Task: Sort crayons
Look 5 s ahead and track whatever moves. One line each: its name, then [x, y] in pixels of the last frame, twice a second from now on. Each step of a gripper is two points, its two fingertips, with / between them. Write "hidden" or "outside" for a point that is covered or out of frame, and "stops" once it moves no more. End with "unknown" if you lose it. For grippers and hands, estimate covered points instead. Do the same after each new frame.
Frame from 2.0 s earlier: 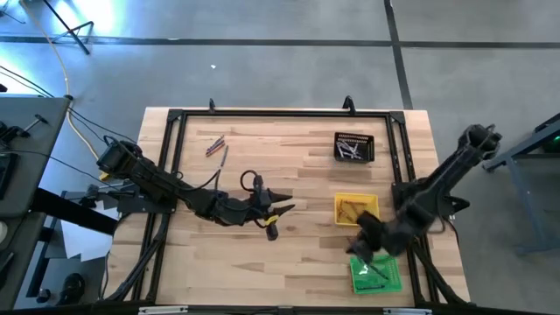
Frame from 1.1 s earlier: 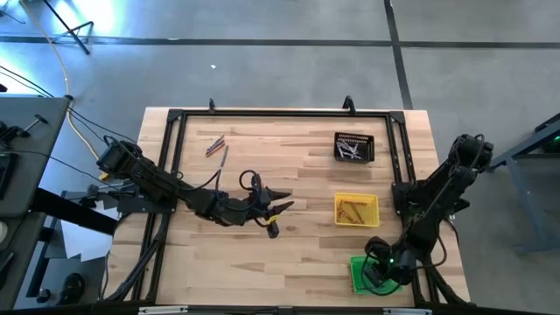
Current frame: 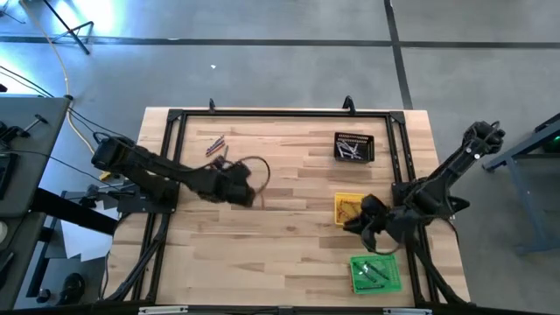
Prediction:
blue crayon: [224, 157] hidden hidden hidden hidden hidden hidden [282, 171] [285, 179] [290, 187] [291, 188]
robot's left gripper: [242, 171]/[246, 175] [221, 157]/[225, 160] [223, 150]/[227, 153] [222, 156]/[226, 159] [221, 160]/[225, 163] [220, 161]/[221, 161] [231, 162]/[232, 162] [280, 173]/[280, 173] [285, 181]/[285, 181] [289, 191]/[289, 191] [291, 192]/[291, 192]
robot's right gripper: [344, 230]/[345, 226] [333, 208]/[334, 204] [333, 210]/[334, 206] [333, 210]/[334, 206] [333, 210]/[334, 206] [333, 210]/[334, 206] [332, 209]/[334, 206] [323, 191]/[324, 187] [304, 196]/[305, 191] [298, 197]/[299, 188] [297, 193]/[299, 185]

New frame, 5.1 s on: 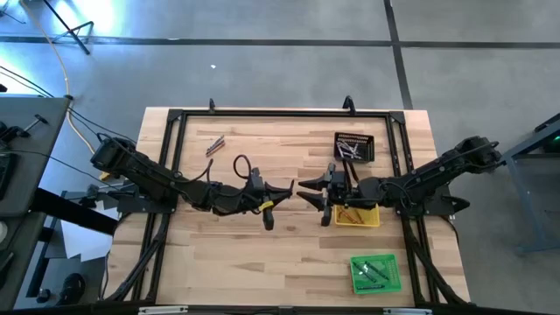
robot's left gripper: [291, 192]/[291, 192] [292, 193]/[292, 193] [292, 194]/[292, 194] [292, 194]/[292, 194] [291, 197]/[291, 197] [290, 201]/[290, 202] [288, 203]/[290, 210] [286, 209]/[288, 217] [285, 214]/[286, 221] [282, 222]/[283, 229] [281, 217]/[282, 224]
robot's right gripper: [297, 193]/[299, 184] [298, 190]/[299, 182] [298, 188]/[299, 181] [295, 192]/[295, 184] [278, 198]/[279, 189] [278, 194]/[278, 194] [289, 185]/[289, 185] [327, 240]/[327, 239] [359, 280]/[359, 280] [369, 276]/[371, 275] [368, 277]/[371, 274]

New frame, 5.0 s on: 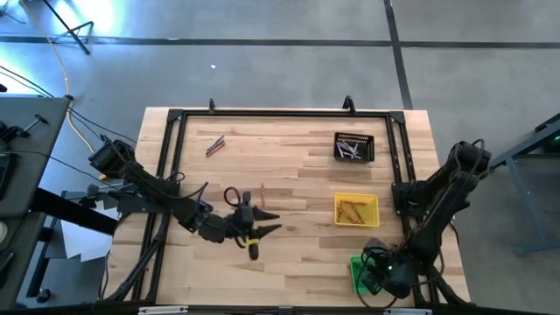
robot's left gripper: [281, 217]/[282, 224] [257, 186]/[260, 191] [258, 189]/[260, 194] [260, 181]/[264, 184] [264, 193]/[269, 195] [276, 194]/[280, 197] [261, 189]/[266, 192] [260, 192]/[265, 195] [259, 192]/[263, 195] [255, 195]/[256, 196] [260, 190]/[260, 190]
robot's right gripper: [368, 277]/[371, 274] [346, 254]/[347, 249] [344, 242]/[345, 237] [346, 236]/[348, 232] stops

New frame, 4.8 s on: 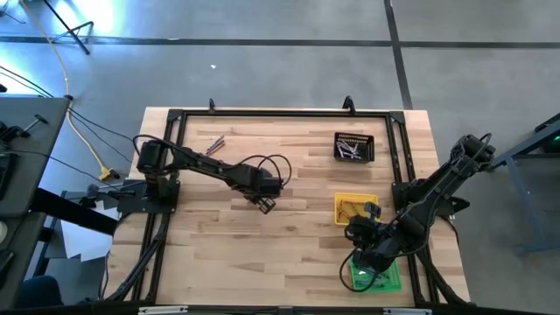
orange crayon: hidden [282, 188] [285, 196] [287, 205] [276, 208] [270, 208] [270, 207] [273, 204] [275, 203] [275, 201] [301, 174]
robot's left gripper: [255, 195]/[255, 195] [280, 188]/[280, 188] [292, 201]/[292, 201] [291, 204]/[291, 204] [276, 206]/[276, 206] [269, 206]/[269, 206] [271, 205]/[271, 205] [274, 202]/[274, 202] [276, 201]/[276, 201] [276, 202]/[276, 202] [275, 203]/[278, 208]
robot's right gripper: [346, 236]/[347, 231] [336, 222]/[338, 217] [322, 209]/[325, 204] [302, 226]/[304, 220] [287, 212]/[288, 206] [274, 205]/[274, 200] [273, 208]/[272, 202] [272, 206]/[272, 200] [272, 203]/[272, 202] [273, 198]/[273, 198] [298, 175]/[298, 175]

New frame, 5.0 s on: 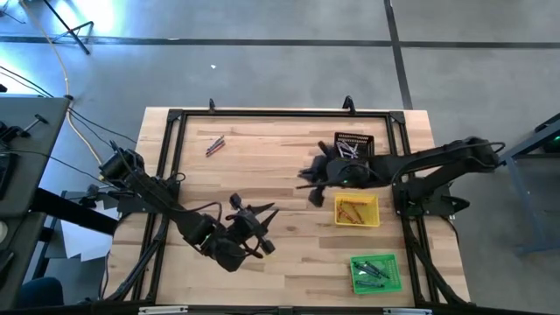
orange crayon: [301, 174] hidden hidden hidden hidden hidden hidden [348, 214] stops
robot's left gripper: [275, 203]/[278, 208] [274, 203]/[278, 208] [274, 203]/[278, 209] [274, 203]/[278, 209] [260, 187]/[264, 191] [219, 162]/[222, 166] [218, 144]/[221, 147] [212, 144]/[215, 146] [212, 147]/[215, 150] stops
robot's right gripper: [298, 175]/[298, 175] [349, 198]/[349, 198] [346, 202]/[346, 201] [345, 205]/[347, 201] [339, 198]/[343, 192] [334, 192]/[338, 186] [334, 190]/[338, 184] [333, 178]/[337, 173] [333, 173]/[337, 167] stops

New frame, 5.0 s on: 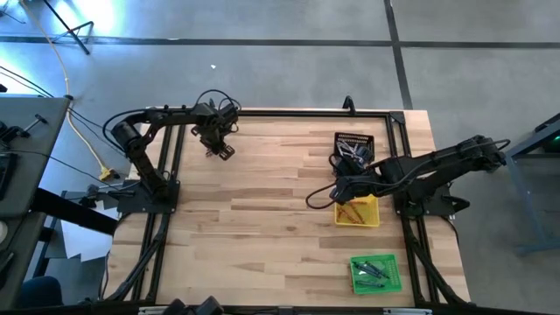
red-orange crayon: [215, 150] [217, 152] [220, 155] [229, 166] [258, 172] [285, 166] [285, 166] [297, 175] [302, 182] stops
robot's left gripper: [212, 149]/[215, 152] [212, 153]/[215, 156] [215, 160]/[215, 160] [225, 169]/[225, 169] [257, 176]/[257, 176] [288, 163]/[288, 163] [289, 169]/[289, 169] [301, 179]/[301, 179] [303, 184]/[303, 184] stops
robot's right gripper: [333, 173]/[337, 167] [333, 174]/[337, 168] [333, 176]/[337, 170] [333, 182]/[337, 176] [332, 175]/[336, 169] [322, 175]/[326, 170] [309, 178]/[311, 173] [310, 182]/[310, 176] [307, 184]/[308, 177] stops

